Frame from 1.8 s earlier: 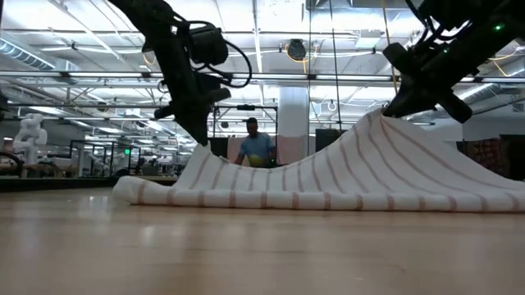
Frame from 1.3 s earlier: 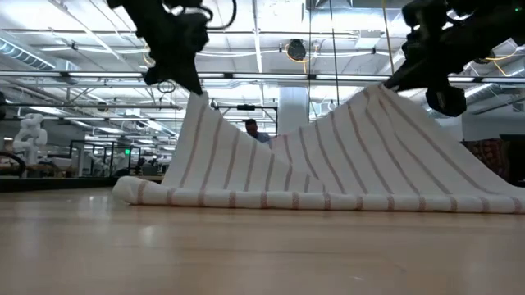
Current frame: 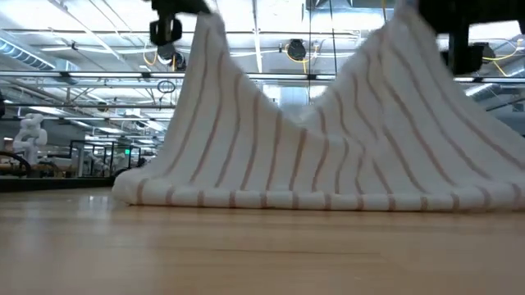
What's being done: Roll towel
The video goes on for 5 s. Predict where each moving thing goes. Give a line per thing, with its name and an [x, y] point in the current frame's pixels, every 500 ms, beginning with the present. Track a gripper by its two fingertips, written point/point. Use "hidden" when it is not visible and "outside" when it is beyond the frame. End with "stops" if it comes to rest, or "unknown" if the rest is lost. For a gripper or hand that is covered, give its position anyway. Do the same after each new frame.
white towel with red stripes: [336, 139] [332, 127] [328, 114] [324, 102] [325, 116] [338, 125] [343, 135] [321, 145] [328, 161] [318, 165] [314, 173]
robot's left gripper: [209, 11]/[209, 11] outside outside outside outside [215, 68]/[215, 68] outside [194, 38]/[194, 38] [205, 84]/[206, 84] [203, 87]/[203, 87] [206, 110]/[206, 110]
robot's right gripper: [401, 9]/[401, 9] outside outside outside [499, 6]/[499, 6] [456, 70]/[456, 70] [519, 14]/[519, 15] [461, 63]/[461, 63] [446, 94]/[446, 95] [433, 104]/[433, 104] [432, 125]/[432, 125]

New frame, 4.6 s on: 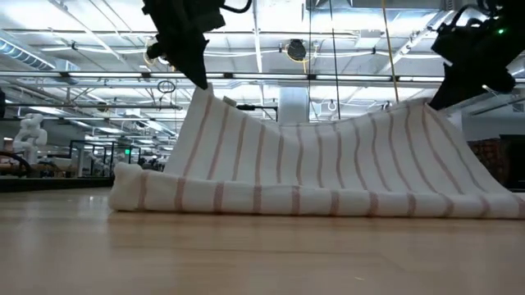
white towel with red stripes: [316, 166] [313, 175] [310, 185] [308, 194] [308, 194] [308, 195] [312, 197] [312, 197] [312, 197] [306, 198] [301, 198]
robot's left gripper: [204, 90]/[204, 90] [211, 112]/[211, 112] [215, 123]/[215, 123] [225, 137]/[225, 137] [222, 139]/[222, 139] [214, 139]/[214, 139] [209, 137]/[215, 140] [218, 128]/[229, 125] [223, 176]/[233, 173] [206, 180]/[215, 180] [217, 148]/[223, 143]
robot's right gripper: [431, 110]/[432, 110] [432, 127]/[432, 127] [421, 131]/[424, 130] [416, 118]/[426, 117] [420, 75]/[431, 76] [419, 69]/[430, 71] [419, 71]/[430, 74] [417, 70]/[427, 73] [411, 122]/[420, 124] [406, 170]/[411, 170] [406, 197]/[411, 197]

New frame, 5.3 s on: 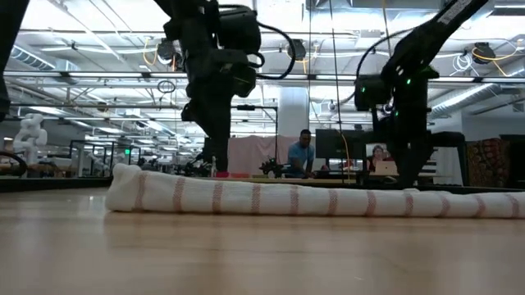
white towel with red stripes: [300, 198] [300, 198] [300, 198] [300, 198] [303, 200] [294, 203] [274, 205] [273, 205] stops
robot's left gripper: [219, 144]/[225, 137] [264, 111]/[272, 97] [251, 123]/[258, 112] [252, 150]/[259, 139] [193, 195]/[194, 192] [109, 230]/[103, 231] [79, 150]/[69, 146] [132, 123]/[136, 111] [193, 149]/[206, 131] [85, 162]/[101, 154] [53, 170]/[56, 170]
robot's right gripper: [407, 184]/[412, 184] [400, 119]/[401, 123] [433, 116]/[433, 116] [435, 115]/[435, 115] [429, 129]/[429, 129] [411, 117]/[411, 117] [404, 112]/[404, 112] [406, 117]/[406, 117] [390, 133]/[390, 133] [394, 136]/[394, 136] [393, 137]/[393, 137]

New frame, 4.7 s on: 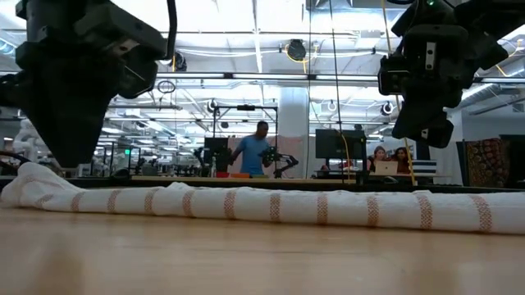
white towel with red stripes: [271, 206] [267, 206] [267, 206] [266, 206] [266, 206] [267, 206] [267, 206] [271, 206] [283, 206] stops
robot's left gripper: [71, 166]/[82, 162] [25, 200]/[25, 200] [46, 149]/[47, 149] [102, 158]/[102, 157] [94, 201]/[95, 200] [137, 128]/[137, 127] [92, 173]/[92, 173] [89, 205]/[89, 204] [76, 191]/[76, 190] [141, 105]/[141, 104] [132, 154]/[132, 153]
robot's right gripper: [394, 137]/[394, 137] [391, 138]/[391, 138] [380, 126]/[380, 126] [329, 93]/[329, 93] [243, 74]/[243, 74] [180, 100]/[180, 100] [158, 107]/[158, 107] [139, 167]/[139, 167] [154, 206]/[154, 206] [149, 148]/[149, 148] [182, 114]/[182, 114]

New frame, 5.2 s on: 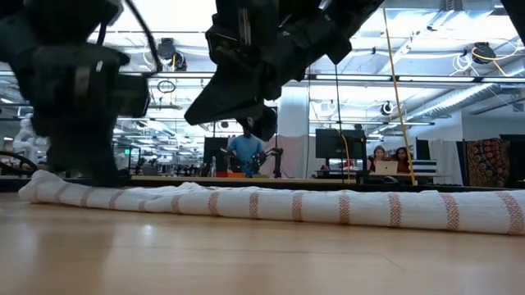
white towel with red stripes: [283, 206] [289, 209] [289, 210] [289, 210] [289, 210] [289, 210] [289, 210] [285, 210] [294, 211] stops
robot's left gripper: [112, 195]/[113, 194] [68, 198]/[68, 198] [71, 117]/[83, 108] outside/[44, 128] [22, 173]/[68, 159] [14, 181]/[60, 169] [17, 197]/[54, 189] [30, 208]/[34, 208] [39, 207]/[39, 207] [46, 203]/[47, 203] [51, 203]/[52, 203]
robot's right gripper: [186, 117]/[186, 117] [227, 123]/[227, 123] [264, 107]/[264, 107] [268, 109]/[268, 109] [272, 109]/[272, 109] [273, 110]/[273, 110] [271, 109]/[271, 109] [269, 108]/[269, 108] [264, 102]/[264, 102] [224, 88]/[226, 91] [219, 153]/[226, 159]

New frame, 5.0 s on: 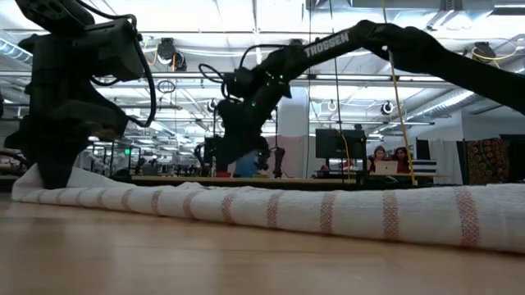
white towel with red stripes: [295, 211] [295, 211] [295, 211] [295, 211] [295, 211] [292, 210] [288, 210] [286, 210] [293, 213] [308, 226] [308, 238]
robot's left gripper: [51, 203]/[52, 203] [52, 202]/[53, 202] [53, 202]/[54, 202] [53, 202]/[54, 202] [53, 202]/[54, 202] [53, 202]/[53, 201] [64, 198]/[64, 198] [67, 189]/[71, 186] [34, 171]/[42, 164] [82, 184]/[83, 183] [101, 149]/[107, 146]
robot's right gripper: [219, 153]/[226, 159] [224, 148]/[230, 154] [197, 143]/[206, 147] [216, 172]/[226, 175] [223, 178]/[233, 180] [234, 185]/[243, 185] [238, 145]/[249, 148] [258, 149]/[267, 151] [273, 205]/[275, 205] [282, 213]/[282, 213] [283, 213]/[284, 213]

